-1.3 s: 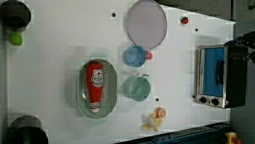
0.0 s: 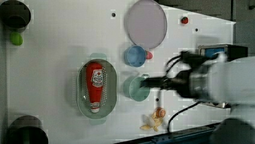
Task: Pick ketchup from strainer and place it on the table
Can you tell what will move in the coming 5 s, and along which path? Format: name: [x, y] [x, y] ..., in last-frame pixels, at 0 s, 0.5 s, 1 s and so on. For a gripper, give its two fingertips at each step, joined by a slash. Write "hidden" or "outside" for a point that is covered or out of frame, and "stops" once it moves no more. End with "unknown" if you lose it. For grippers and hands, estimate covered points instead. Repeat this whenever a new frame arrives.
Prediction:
red ketchup bottle: [94, 85] [94, 85] [95, 85] [97, 85] [100, 84] [103, 83] [119, 73] [147, 61] [187, 46] [200, 51] [185, 65]
black robot gripper: [141, 84]/[146, 82] [113, 88]/[122, 88] [88, 92]/[100, 93] [91, 90]/[103, 91] [93, 88]/[105, 88] [96, 86]/[108, 86] [107, 78]/[123, 81] [134, 64]/[150, 69] [177, 46]/[192, 53] [191, 52]/[205, 57] [176, 66]/[189, 69]

